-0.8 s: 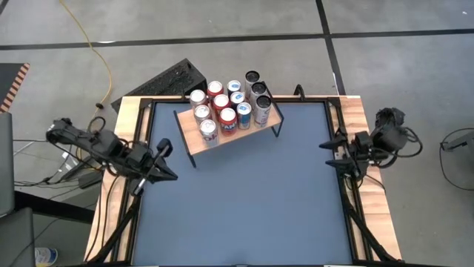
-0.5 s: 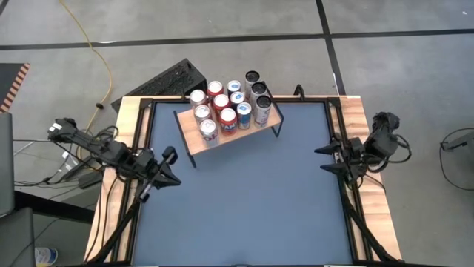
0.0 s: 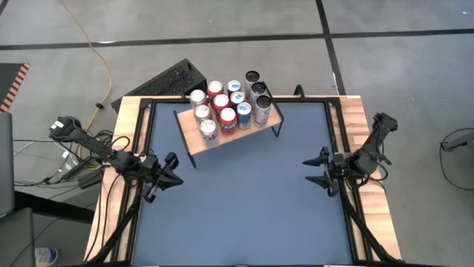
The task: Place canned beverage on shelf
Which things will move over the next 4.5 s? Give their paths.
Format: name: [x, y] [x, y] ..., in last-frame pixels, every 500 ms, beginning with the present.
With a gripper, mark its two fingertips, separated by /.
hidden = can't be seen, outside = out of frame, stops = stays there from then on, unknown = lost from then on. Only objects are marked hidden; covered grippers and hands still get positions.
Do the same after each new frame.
robot's left gripper: [183, 183]/[182, 183] [184, 180]/[183, 180] [161, 195]/[160, 196] [175, 174]/[175, 174] [182, 170]/[181, 170] stops

